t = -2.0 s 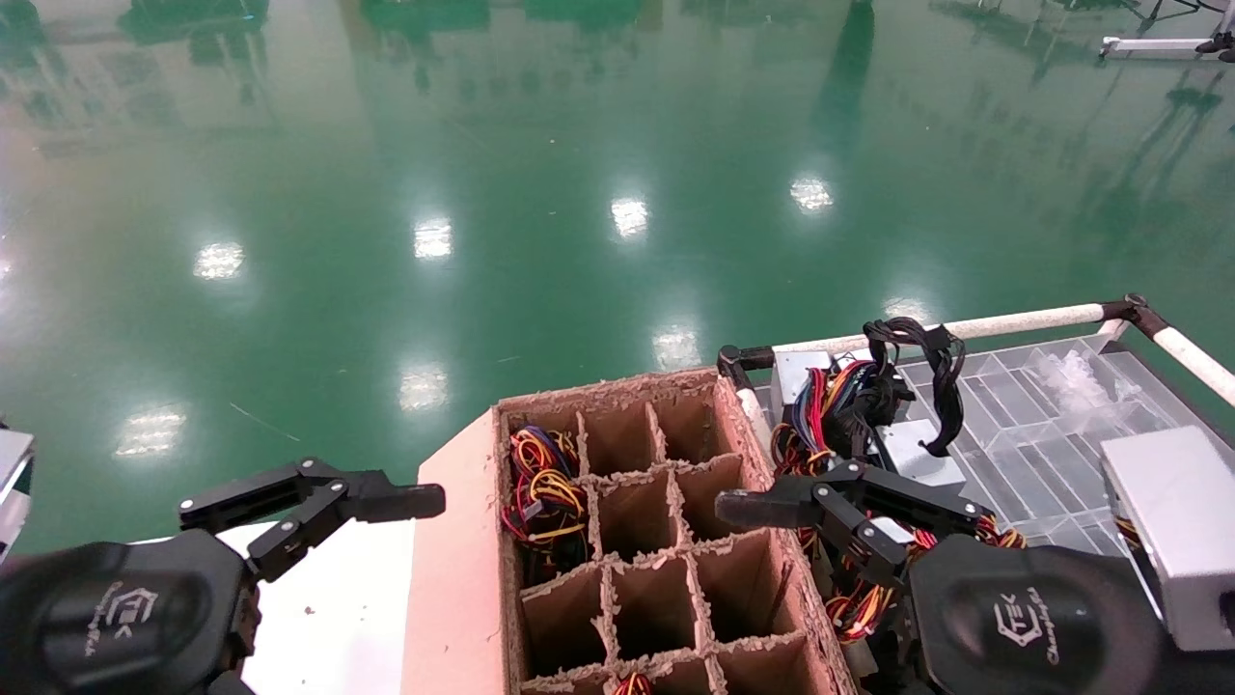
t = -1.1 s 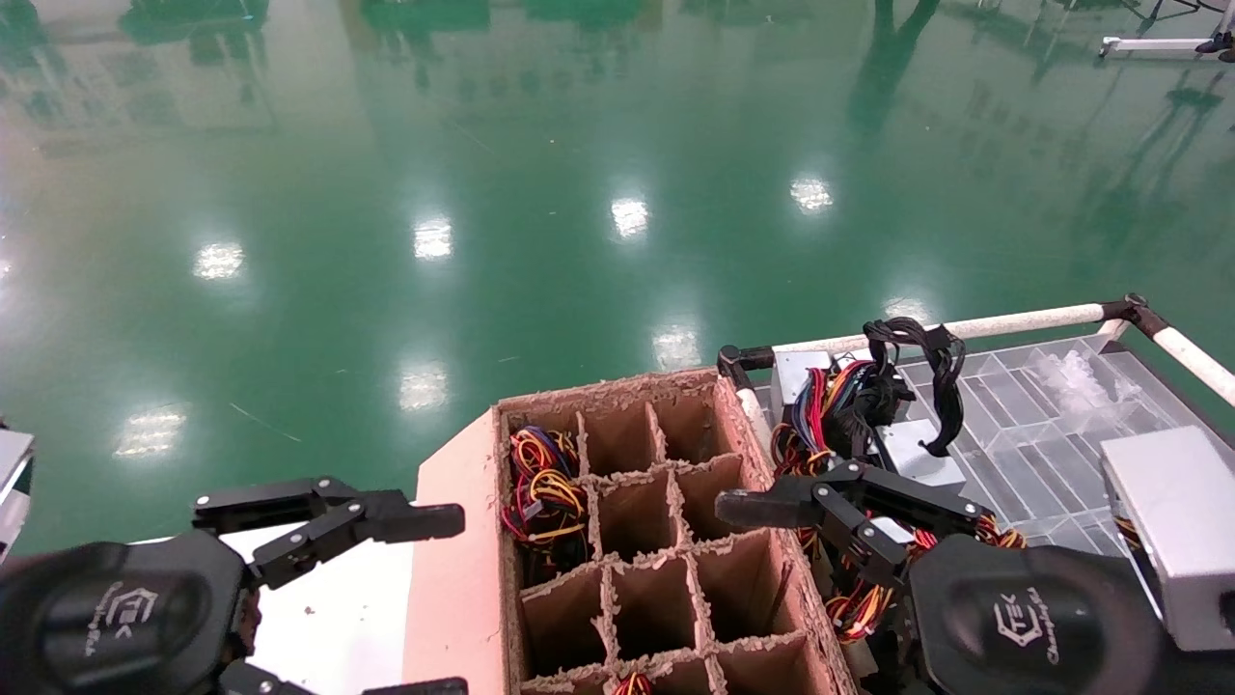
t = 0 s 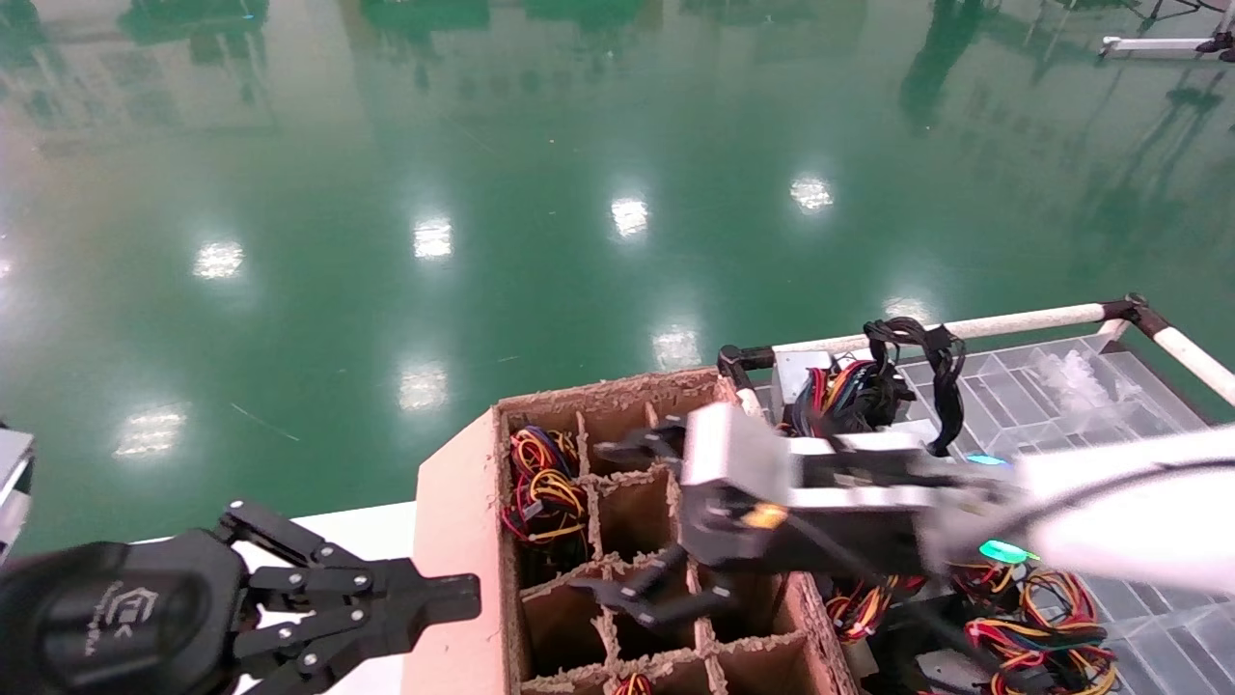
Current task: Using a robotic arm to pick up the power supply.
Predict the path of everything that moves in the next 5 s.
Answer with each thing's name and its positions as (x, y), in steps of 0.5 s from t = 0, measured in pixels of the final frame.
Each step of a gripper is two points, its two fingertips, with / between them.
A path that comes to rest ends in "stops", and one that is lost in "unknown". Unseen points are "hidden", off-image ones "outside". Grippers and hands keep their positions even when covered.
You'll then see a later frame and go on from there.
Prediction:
grey power supply with coloured cables: (550, 525) (550, 525) (550, 525) (550, 525) (565, 439) (580, 353) (623, 270) (779, 200) (915, 161) (954, 241) (911, 315)
robot's left gripper: (478, 600)/(478, 583) (478, 596)/(478, 586) (478, 603)/(477, 580) (471, 641)/(471, 548) (451, 693)/(453, 514) outside/(441, 501) stops
robot's right gripper: (587, 581)/(605, 477) (545, 563)/(559, 473) (547, 552)/(559, 480) (556, 537)/(563, 500) (562, 510)/(564, 499) (564, 375)/(566, 369) (652, 143)/(654, 137) (835, 5)/outside (954, 47)/(958, 40) (972, 165)/(975, 159) (923, 235)/(925, 231)

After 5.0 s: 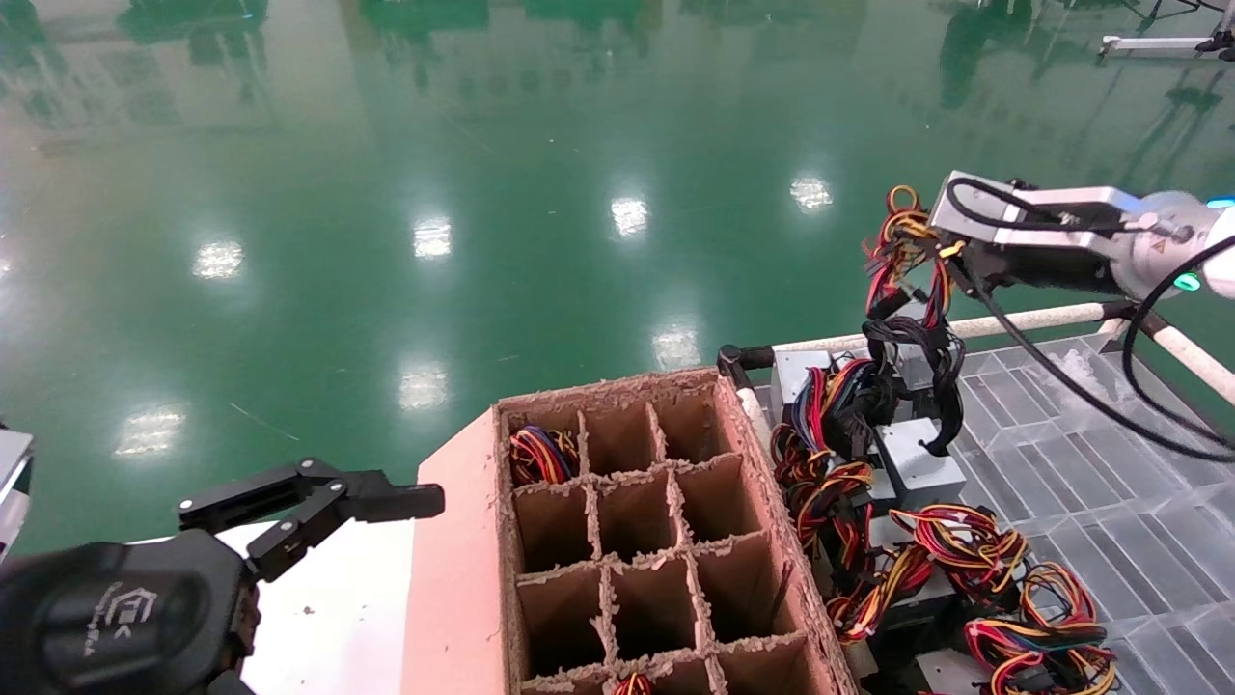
grey power supply with coloured cables: (911, 315) (901, 315) (907, 315) (915, 310) (912, 317) (925, 317) (928, 313) (927, 319) (941, 329) (966, 341) (985, 348)
robot's right gripper: (923, 235)/(925, 231) (914, 238)/(917, 235) (936, 236)/(940, 234) (951, 223)/(955, 223) (948, 228)/(952, 229) (976, 224)/(979, 226) (994, 219)/(997, 222) (977, 227)/(980, 230) (1008, 253)/(1011, 254) (1056, 292)/(1060, 294) (1089, 306)/(1093, 308)

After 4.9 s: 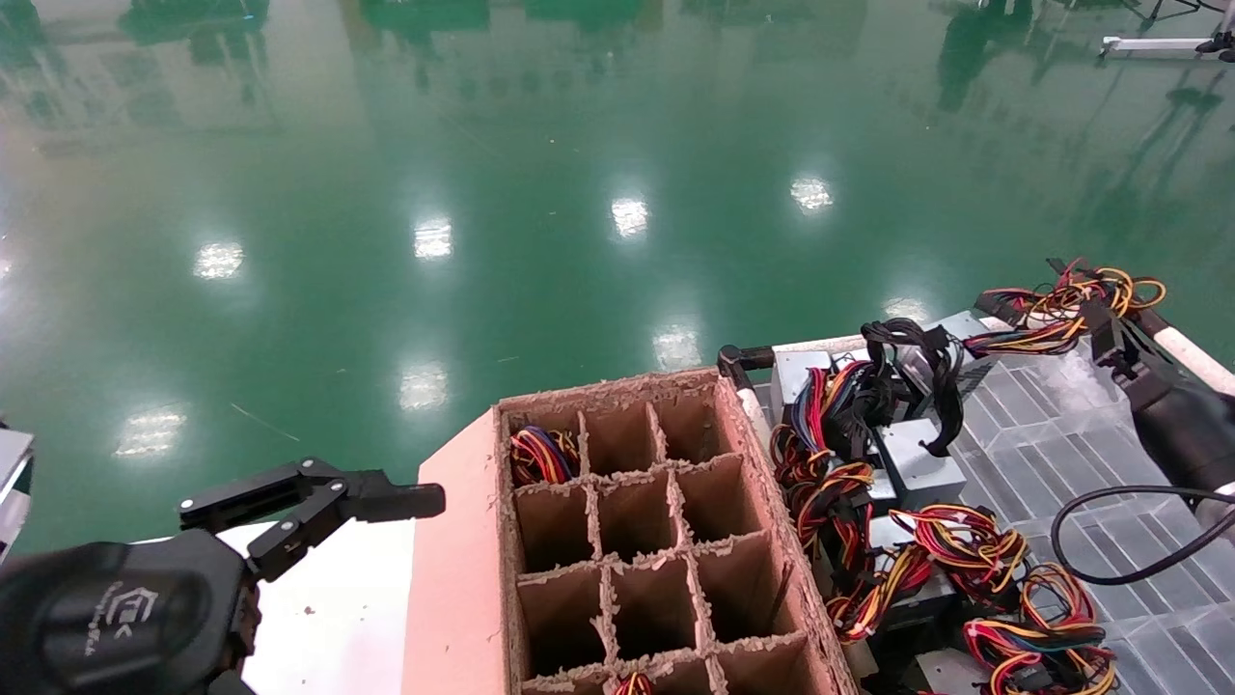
grey power supply with coloured cables: (984, 347) (990, 351) (1011, 359) (1019, 362) (1020, 372) (991, 364) (941, 344) (919, 353) (901, 358) stops
robot's right gripper: (1086, 305)/(1090, 307) (1101, 310)/(1105, 312) (1119, 312)/(1124, 314) (1131, 314)/(1136, 315) (1153, 324)/(1158, 325) (1075, 285)/(1080, 285) (984, 278)/(988, 278) (971, 295)/(976, 296) (977, 280)/(997, 283) (988, 236)/(1032, 242) (953, 204)/(1012, 190)

